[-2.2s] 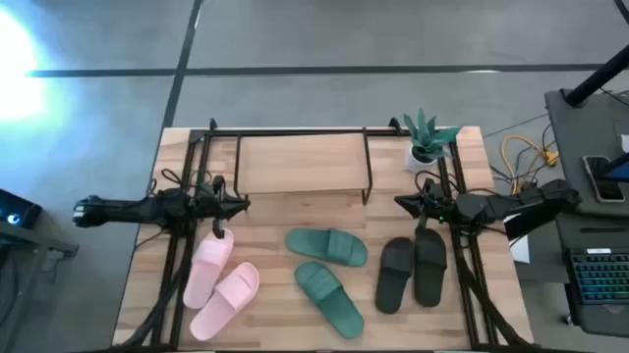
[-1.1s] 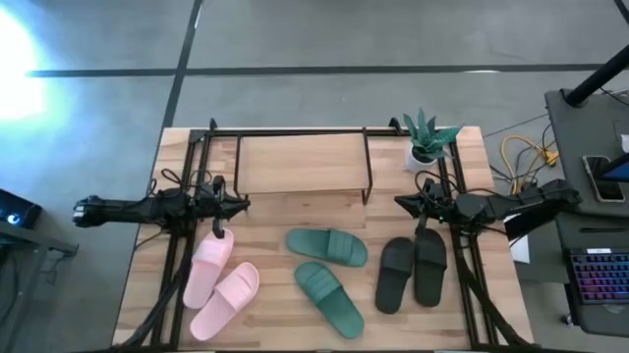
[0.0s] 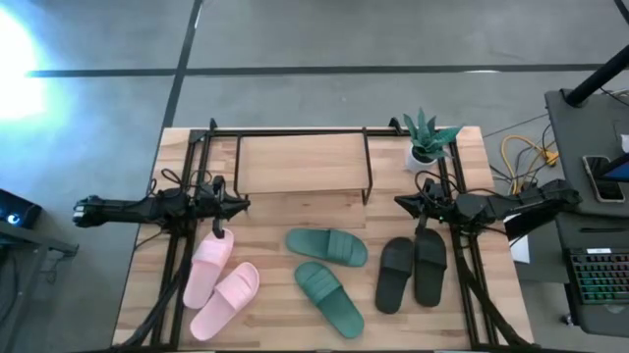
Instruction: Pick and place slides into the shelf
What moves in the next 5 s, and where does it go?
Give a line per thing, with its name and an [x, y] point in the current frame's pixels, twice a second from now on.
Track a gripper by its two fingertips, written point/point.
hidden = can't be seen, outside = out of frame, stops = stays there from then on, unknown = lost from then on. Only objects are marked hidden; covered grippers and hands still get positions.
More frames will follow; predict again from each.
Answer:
robot's left gripper: [251, 205]/[251, 205] [251, 205]/[251, 205] [251, 205]/[251, 205] [248, 197]/[248, 198] [172, 160]/[172, 160] [168, 190]/[168, 190] [191, 190]/[191, 190] [239, 205]/[239, 205] [236, 198]/[236, 198] [252, 209]/[252, 209] [257, 221]/[257, 221]
robot's right gripper: [394, 198]/[394, 198] [394, 198]/[394, 198] [394, 198]/[394, 198] [406, 176]/[406, 176] [411, 174]/[411, 174] [413, 186]/[412, 185] [372, 232]/[372, 232] [411, 258]/[412, 258] [409, 270]/[411, 269] [392, 261]/[402, 251] [388, 257]/[399, 248]

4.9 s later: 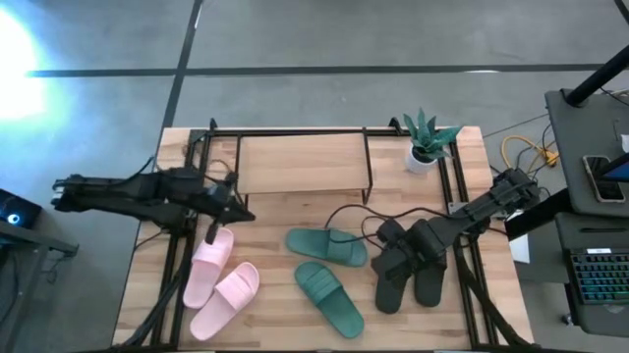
green slide sandal: [327, 246] [327, 246] [327, 246] [327, 246] [327, 246] [327, 246] [327, 246] [327, 246] [328, 245] [322, 243] [299, 211]
robot's left gripper: [258, 220]/[258, 220] [258, 222]/[258, 222] [276, 225]/[275, 225] [305, 234]/[305, 234] [311, 240]/[314, 241] [327, 241]/[330, 242] [318, 244]/[324, 243] [328, 250]/[338, 251] [340, 244]/[347, 245] [341, 256]/[341, 256] [301, 197]/[301, 197]
robot's right gripper: [389, 257]/[399, 247] [390, 256]/[400, 247] [381, 239]/[392, 236] [398, 225]/[411, 223] [416, 224]/[426, 218] [419, 222]/[429, 215] [420, 220]/[430, 214] stops

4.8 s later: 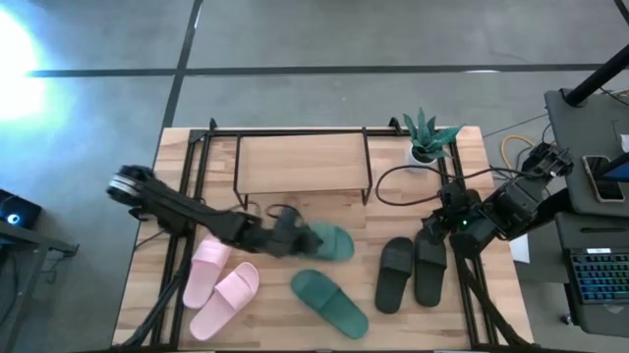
green slide sandal: [312, 240] [280, 167] [283, 161] [287, 155] [288, 159] [286, 160] [288, 163] [290, 169] [291, 171] [293, 168] [304, 160]
robot's left gripper: [321, 238]/[321, 238] [280, 155]/[280, 155] [285, 135]/[285, 135] [289, 141]/[290, 140] [295, 147]/[301, 142] [288, 147]/[295, 143] [292, 147]/[300, 147] [291, 179]/[296, 185] [251, 202]/[255, 211] [255, 187]/[261, 198] [278, 180]/[283, 190]
robot's right gripper: [423, 219]/[432, 212] [421, 214]/[431, 208] [395, 211]/[399, 208] [356, 166]/[356, 166] [319, 157]/[319, 157] [313, 147]/[313, 147] [312, 146]/[312, 146] [317, 135]/[317, 135] [330, 119]/[330, 119] [334, 131]/[334, 131] [337, 138]/[337, 138]

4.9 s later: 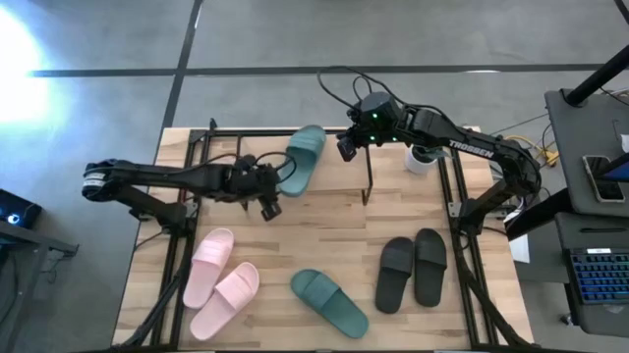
green slide sandal: [329, 303] [329, 303] [329, 303] [329, 303] [329, 303] [329, 303] [329, 303] [337, 263] [345, 223] [352, 181] [354, 143]
robot's left gripper: [274, 179]/[279, 190] [287, 191]/[291, 202] [276, 218]/[280, 227] [283, 256]/[287, 265] [265, 246]/[269, 253] [247, 239]/[249, 245] [236, 240]/[236, 245] [229, 233]/[228, 238] [229, 232]/[228, 237] [230, 231]/[228, 236] [232, 211]/[231, 217]
robot's right gripper: [337, 137]/[337, 137] [347, 140]/[347, 140] [381, 191]/[382, 191] [387, 250]/[393, 243] [365, 278]/[371, 280] [335, 298]/[342, 302] [313, 302]/[321, 306] [324, 287]/[326, 287] [330, 248]/[331, 248] [359, 152]/[359, 152] [358, 119]/[359, 120]

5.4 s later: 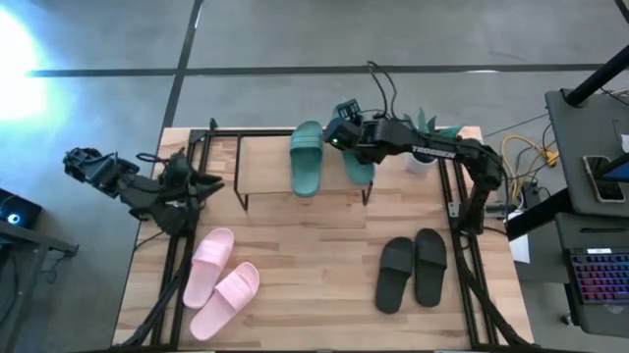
green slide sandal: [307, 159] [307, 159] [305, 160] [305, 160] [305, 160] [305, 162] [305, 162] [305, 162] [305, 162] [305, 162] [295, 166]
green slide sandal: [353, 144] [339, 146] [335, 148] [337, 154] [337, 155] [338, 156] [340, 155] [341, 155] [341, 155] [341, 155] [325, 161]
robot's left gripper: [228, 183]/[230, 188] [229, 165]/[229, 165] [252, 148]/[252, 149] [265, 152]/[265, 153] [265, 158]/[266, 158] [267, 160]/[267, 160] [269, 158]/[269, 158] [267, 170]/[267, 170] [271, 162]/[271, 162] [257, 150]/[257, 150] [248, 151]/[248, 151]
robot's right gripper: [351, 123]/[351, 124] [339, 126]/[340, 127] [335, 128]/[336, 129] [336, 136]/[336, 137] [333, 138]/[335, 142] [332, 136]/[335, 141] [330, 160]/[336, 163] [345, 160]/[350, 158] [373, 136]/[373, 136] [359, 140]/[359, 140] [342, 150]/[342, 150]

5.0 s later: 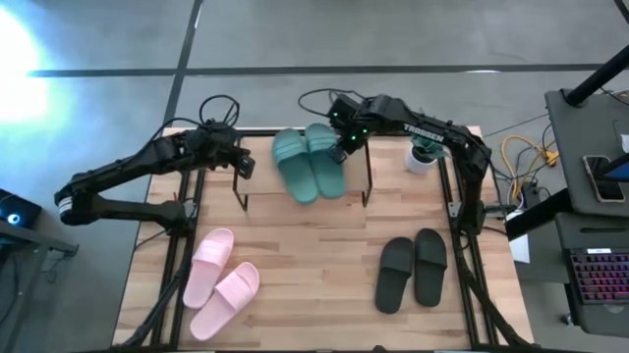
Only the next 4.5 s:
robot's left gripper: [248, 151]/[248, 151] [258, 171]/[258, 171] [269, 169]/[269, 169] [271, 154]/[271, 154] [256, 152]/[256, 152] [252, 154]/[253, 154] [256, 168]/[256, 168] [267, 159]/[267, 159] [257, 155]/[257, 156] [244, 154]/[244, 154]
robot's right gripper: [342, 150]/[342, 150] [343, 149]/[343, 149] [343, 149]/[343, 149] [344, 151]/[344, 151] [346, 154]/[346, 154] [334, 154]/[334, 154] [345, 158]/[345, 158] [343, 159]/[343, 158] [344, 160]/[344, 160] [334, 169]/[334, 169]

